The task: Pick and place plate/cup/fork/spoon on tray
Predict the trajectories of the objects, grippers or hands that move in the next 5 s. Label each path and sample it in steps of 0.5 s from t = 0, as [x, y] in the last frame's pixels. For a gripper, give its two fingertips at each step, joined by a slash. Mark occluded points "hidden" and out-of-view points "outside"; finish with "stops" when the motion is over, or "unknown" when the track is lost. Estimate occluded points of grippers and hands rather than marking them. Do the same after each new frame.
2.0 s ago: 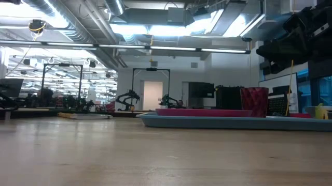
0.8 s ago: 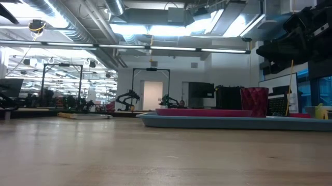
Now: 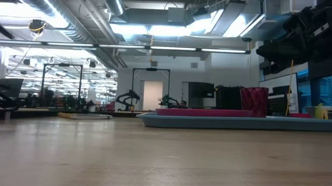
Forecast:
orange-handled spoon: hidden hidden hidden hidden [116, 106] [197, 119] [216, 128] [223, 136] stops
robot's left gripper: outside outside outside [4, 89]/[4, 89] [126, 115]/[126, 115] [191, 115]/[191, 115] [202, 128]/[203, 127] [205, 126]/[214, 123] [162, 84]/[168, 81] [55, 82]/[55, 82] outside

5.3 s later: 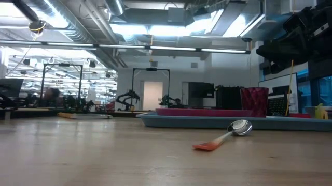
orange-handled spoon: [223, 136] [223, 136] [223, 136] [223, 136] [223, 136] [223, 136] [223, 136] [223, 136] [226, 136] [236, 137] [249, 139]
orange-handled fork: hidden hidden [10, 127] [52, 127] [86, 128] [86, 128] [86, 128] [87, 129] [146, 138] [205, 145] [236, 146]
robot's left gripper: outside outside [33, 131]/[33, 131] [61, 120]/[61, 120] [76, 98]/[76, 98] [90, 111]/[90, 111] [91, 114]/[91, 114] [91, 119]/[91, 119] [118, 124]/[118, 124] [172, 125]/[172, 125] [198, 131]/[198, 131]

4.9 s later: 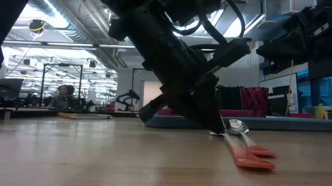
robot's left gripper: [195, 133]/[195, 133] [201, 122]/[201, 122] [193, 31]/[193, 31] outside [87, 9]/[87, 9] [71, 22]/[71, 22] [80, 40]/[80, 40] [85, 49]/[85, 49] stops

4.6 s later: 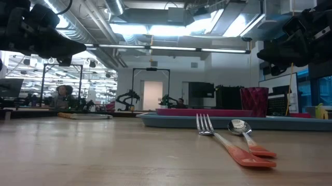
robot's right gripper: [243, 51]/[241, 53] [244, 41]/[242, 44] outside/[241, 2] [235, 56]/[233, 58] [218, 87]/[217, 88] [215, 98]/[214, 100] [211, 101]/[210, 103] [199, 95]/[198, 96] [182, 68]/[181, 70] [200, 72]/[202, 74] [184, 93]/[187, 95]

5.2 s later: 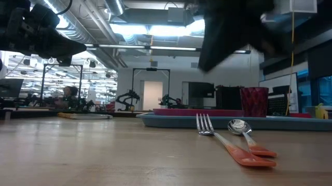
orange-handled spoon: [250, 139] [250, 139] [250, 139] [250, 139] [250, 139] [250, 139] [250, 139] [253, 139] [272, 117] [297, 83] [300, 91]
robot's right gripper: [183, 77]/[186, 79] [170, 98]/[174, 99] [167, 100]/[170, 101] [192, 94]/[200, 95] [215, 105]/[233, 107] [210, 116]/[227, 116] [210, 131]/[226, 132] [213, 131]/[220, 131] [226, 118]/[227, 118] [258, 76]/[258, 76] [265, 89]/[265, 89]

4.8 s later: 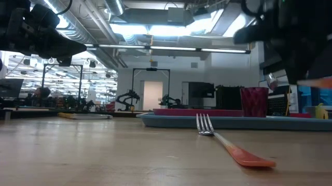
orange-handled spoon: [303, 83] [295, 103] [296, 109] [297, 114] [296, 117] hidden hidden hidden hidden hidden hidden
robot's right gripper: [266, 83]/[266, 83] [262, 96]/[262, 96] [266, 100]/[267, 100] [269, 107]/[269, 106] [265, 109]/[267, 108] [257, 105]/[260, 104] [270, 104]/[272, 103] [285, 109]/[285, 109] [286, 117]/[287, 116] [282, 116]/[282, 116] [277, 112]/[277, 112]

